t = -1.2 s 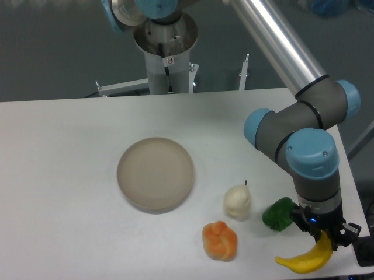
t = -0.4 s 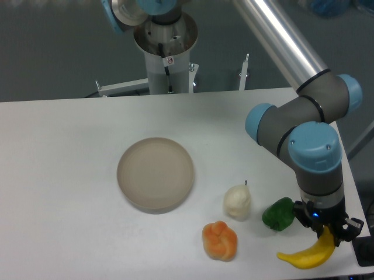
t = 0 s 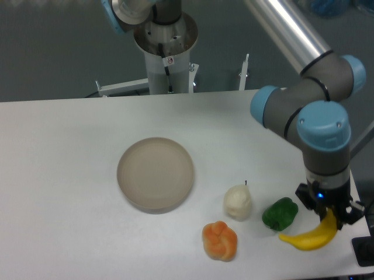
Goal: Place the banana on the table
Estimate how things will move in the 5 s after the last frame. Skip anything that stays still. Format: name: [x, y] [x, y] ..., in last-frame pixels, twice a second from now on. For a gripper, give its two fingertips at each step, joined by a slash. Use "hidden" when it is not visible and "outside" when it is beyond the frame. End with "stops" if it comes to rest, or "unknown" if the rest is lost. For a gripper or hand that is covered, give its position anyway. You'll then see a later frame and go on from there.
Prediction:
yellow banana: [317, 231] [309, 183] [286, 153] [273, 143] [265, 147] [261, 148] stops
gripper: [342, 229]/[328, 224] [331, 186]/[318, 180] [299, 156]/[290, 149] [287, 145]/[277, 140] [276, 147]/[266, 142] [272, 149]/[263, 144] [271, 150]/[262, 144] [273, 151]/[261, 143] [285, 154]/[263, 140] [304, 161]/[275, 145] [330, 175]/[297, 159]

